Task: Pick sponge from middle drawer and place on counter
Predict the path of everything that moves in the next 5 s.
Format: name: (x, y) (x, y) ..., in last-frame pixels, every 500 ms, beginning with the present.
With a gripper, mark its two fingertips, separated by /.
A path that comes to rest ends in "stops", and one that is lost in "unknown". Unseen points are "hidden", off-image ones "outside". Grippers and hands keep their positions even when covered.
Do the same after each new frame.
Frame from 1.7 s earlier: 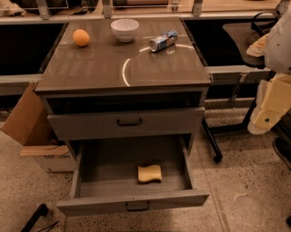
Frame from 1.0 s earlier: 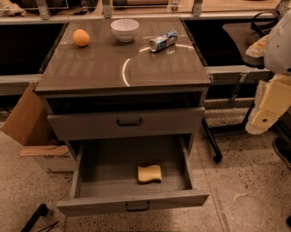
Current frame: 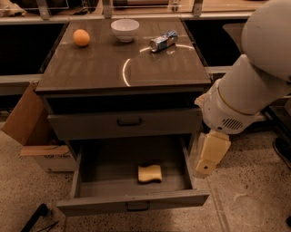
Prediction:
robot gripper: (200, 175)/(196, 101) (190, 178)/(188, 107) (175, 184)/(175, 120) (162, 190)/(162, 133) (156, 195)/(157, 140) (153, 199)/(159, 146) (151, 204)/(162, 153) (149, 203)/(160, 153) (150, 200)/(160, 151) (152, 192)/(159, 147) (151, 191)/(158, 147)

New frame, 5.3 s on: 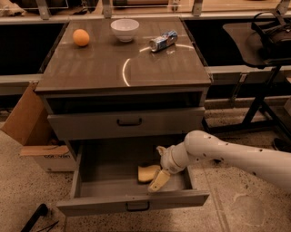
yellow sponge: (150, 174) (150, 174) (150, 174) (150, 174) (150, 174) (150, 174) (150, 174) (150, 174) (151, 175) (154, 173) (157, 169)
robot gripper: (151, 190)/(158, 148) (151, 188)/(159, 148) (151, 186)/(160, 147) (151, 185)/(160, 148) (150, 186)/(157, 150) (149, 187)/(155, 152) (146, 189)/(153, 156) (146, 184)/(151, 161) (147, 183)/(151, 165) (150, 182)/(153, 164) (154, 179)/(155, 159)

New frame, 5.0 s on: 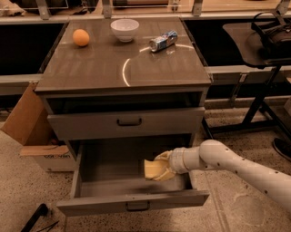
yellow sponge: (157, 169) (158, 167) (160, 163) (165, 155) (171, 148) (173, 135) (168, 112) (162, 98) (155, 82) (144, 67) (135, 55)
robot gripper: (154, 179)/(155, 159) (155, 178)/(156, 158) (157, 174)/(157, 152) (163, 167)/(162, 144) (169, 160)/(167, 136) (170, 149)/(168, 122) (165, 126)/(163, 98) (158, 113)/(157, 84) (150, 97)/(150, 68) (139, 81)/(141, 53) (130, 69)/(135, 43)

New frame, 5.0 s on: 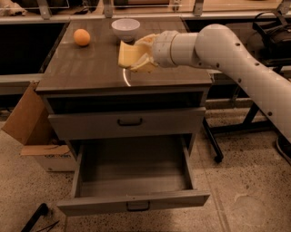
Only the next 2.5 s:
yellow sponge: (135, 55) (134, 51) (134, 47) (133, 46) (133, 54) (133, 58)
robot gripper: (130, 69)/(135, 43) (129, 63)/(136, 40) (128, 58)/(136, 37) (127, 56)/(138, 33) (126, 60)/(145, 27) (126, 63)/(149, 23)

